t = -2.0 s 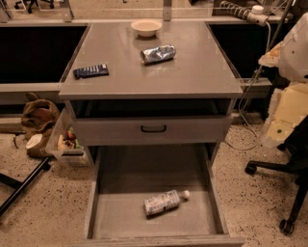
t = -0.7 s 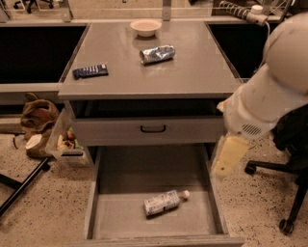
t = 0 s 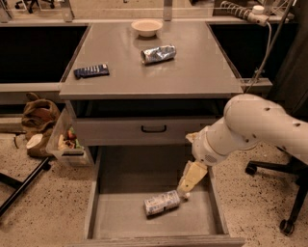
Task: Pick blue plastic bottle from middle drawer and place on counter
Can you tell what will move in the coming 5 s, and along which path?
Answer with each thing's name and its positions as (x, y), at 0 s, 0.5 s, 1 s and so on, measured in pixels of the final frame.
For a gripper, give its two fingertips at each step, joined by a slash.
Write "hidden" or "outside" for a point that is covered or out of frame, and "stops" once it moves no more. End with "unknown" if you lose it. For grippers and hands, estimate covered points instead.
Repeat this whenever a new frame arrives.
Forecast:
robot gripper with yellow fingers: (180, 194)/(186, 137) (177, 195)/(184, 140) (175, 196)/(181, 143) (168, 198)/(170, 150) (166, 203)/(165, 158) (166, 208)/(165, 163) (165, 210)/(166, 165) (164, 213)/(167, 170) (163, 215)/(167, 174) (161, 212)/(164, 180) (159, 210)/(162, 187)

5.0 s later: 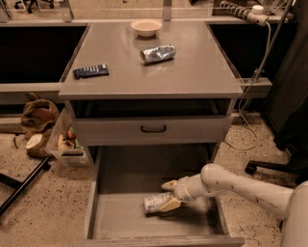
plastic bottle with blue and white label: (165, 202) (168, 186) (171, 170) (174, 155) (175, 145) (177, 130) (179, 98) (172, 79) (169, 65) (165, 68) (164, 67)
robot gripper with yellow fingers: (159, 210)/(162, 187) (163, 194)/(165, 172) (167, 178)/(167, 158) (170, 162)/(169, 143) (172, 153)/(170, 134) (173, 138)/(171, 118) (175, 108)/(172, 84) (168, 88)/(165, 64) (164, 73)/(163, 50) (158, 76)/(159, 55) (156, 74)/(157, 54)

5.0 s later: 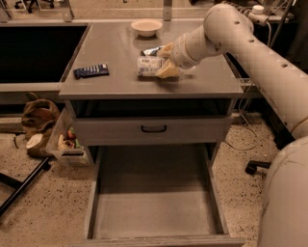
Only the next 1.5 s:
robot gripper with yellow fingers: (156, 74)/(157, 54) (156, 74)/(157, 54) (157, 80)/(160, 48) (157, 86)/(162, 42)

